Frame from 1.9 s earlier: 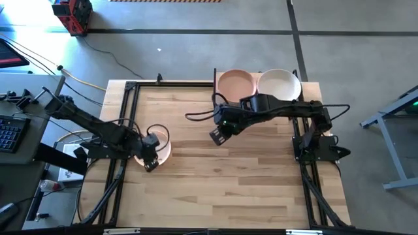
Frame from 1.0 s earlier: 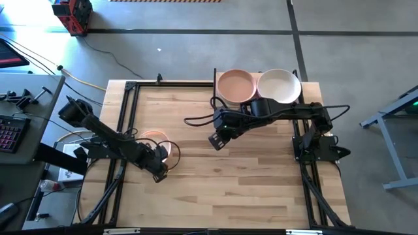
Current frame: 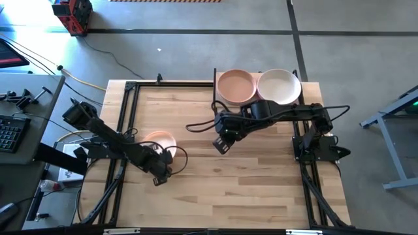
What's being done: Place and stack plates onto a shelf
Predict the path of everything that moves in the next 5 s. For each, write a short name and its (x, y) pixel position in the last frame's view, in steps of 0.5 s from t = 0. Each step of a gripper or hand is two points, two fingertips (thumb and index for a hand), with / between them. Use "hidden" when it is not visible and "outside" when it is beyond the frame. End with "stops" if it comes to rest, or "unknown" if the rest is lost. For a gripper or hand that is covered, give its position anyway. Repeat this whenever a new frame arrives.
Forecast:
light pink plate: (158, 148) (168, 138) (172, 130) (177, 121) (181, 114) (184, 113) (187, 113) (189, 113) (194, 112) (201, 103) (213, 84)
robot's left gripper: (163, 166)/(163, 167) (167, 159)/(167, 159) (165, 148)/(165, 148) (169, 137)/(169, 137) (170, 129)/(170, 129) (176, 130)/(176, 130) (178, 129)/(178, 129) (180, 128)/(180, 128) (185, 133)/(184, 137) (187, 127)/(187, 133) (184, 112)/(184, 117)
robot's right gripper: (223, 140)/(226, 137) (220, 140)/(223, 137) (213, 133)/(216, 130) (203, 112)/(206, 109) (203, 108)/(206, 106) (202, 104)/(205, 102) (203, 101)/(205, 100) (205, 101)/(205, 101) (208, 103)/(208, 103) (216, 91)/(216, 91) (230, 72)/(230, 72)

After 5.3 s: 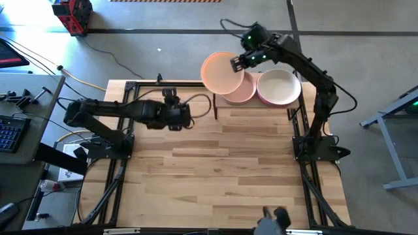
light pink plate: (222, 73) (236, 71) (236, 79) (236, 83) stops
robot's left gripper: (180, 99)/(181, 105) (173, 88)/(175, 94) (170, 84)/(172, 90) stops
robot's right gripper: (239, 64)/(239, 64) (252, 62)/(252, 62) (250, 68)/(250, 68) (250, 72)/(250, 72) stops

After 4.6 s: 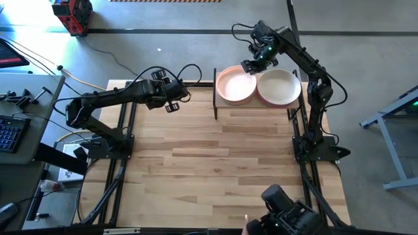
robot's left gripper: (169, 83)/(171, 89) (169, 83)/(171, 89) (169, 83)/(171, 89) (169, 83)/(171, 89) (170, 85)/(172, 91) (173, 85)/(174, 91) (176, 83)/(177, 89) (178, 81)/(181, 86) (166, 82)/(170, 87) (152, 88)/(157, 92) (161, 105)/(164, 110)
robot's right gripper: (251, 74)/(251, 74) (249, 74)/(249, 74) (249, 76)/(250, 76) (247, 76)/(251, 75) (252, 70)/(256, 67) (246, 85)/(248, 81) (243, 112)/(244, 107) (254, 121)/(254, 116) (265, 128)/(264, 122) (268, 132)/(267, 127) (263, 137)/(261, 132)

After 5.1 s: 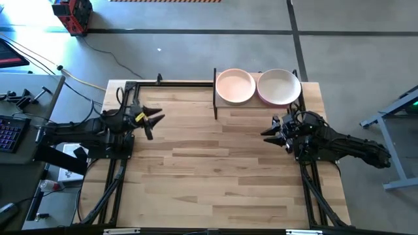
hand on the left: outside outside outside outside outside outside outside outside (4, 198)/(14, 196) (3, 204)/(12, 201) (2, 211)/(11, 206)
robot's left gripper: (163, 109)/(165, 114) (166, 126)/(167, 131) stops
robot's right gripper: (263, 139)/(261, 135) (263, 142)/(261, 137) (262, 147)/(259, 142) (262, 147)/(259, 142) (262, 147)/(259, 142) (265, 149)/(262, 144) stops

